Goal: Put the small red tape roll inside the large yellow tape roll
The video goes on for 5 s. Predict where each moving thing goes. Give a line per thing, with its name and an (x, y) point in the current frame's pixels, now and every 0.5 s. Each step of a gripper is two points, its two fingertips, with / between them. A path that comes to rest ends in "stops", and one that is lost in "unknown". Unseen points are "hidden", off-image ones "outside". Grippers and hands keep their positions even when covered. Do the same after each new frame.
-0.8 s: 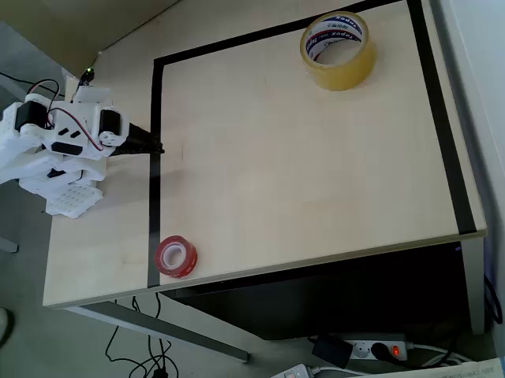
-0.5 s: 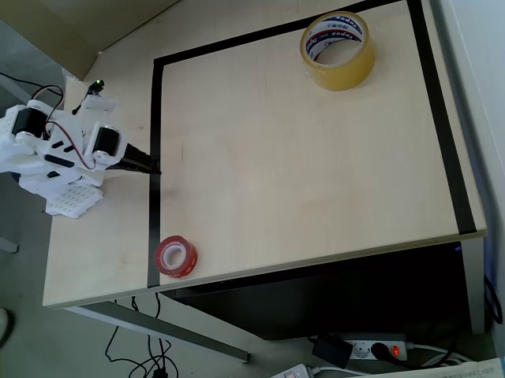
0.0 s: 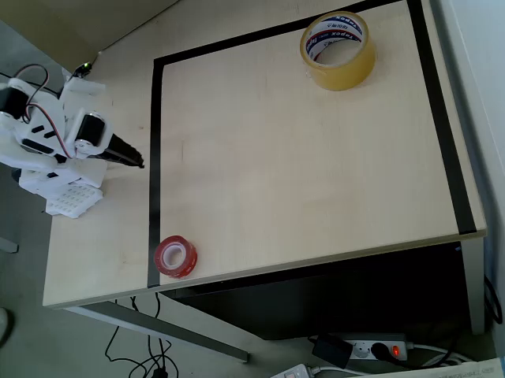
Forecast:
small red tape roll: (175, 257) (175, 257) (175, 257) (175, 257) (175, 257) (174, 255) (190, 212) (218, 142) (270, 68) (302, 20) (318, 27)
gripper: (144, 163)/(144, 163) (125, 197)/(125, 197) (103, 231)/(115, 236) (120, 252)/(134, 258) (137, 248)/(153, 251) (151, 250)/(168, 253) (158, 248)/(164, 249) (203, 170)/(208, 165) (276, 96)/(281, 90) (297, 5)/outside (316, 45)/(319, 37)

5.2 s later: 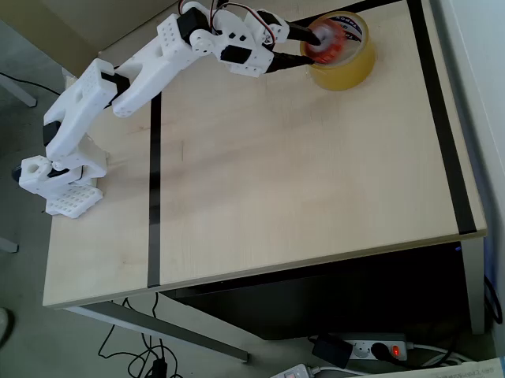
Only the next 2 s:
small red tape roll: (324, 41) (329, 49) (332, 55) stops
gripper: (315, 58)/(320, 46) (306, 56)/(313, 42) (244, 81)/(244, 81) (149, 68)/(149, 68) (155, 109)/(155, 109)

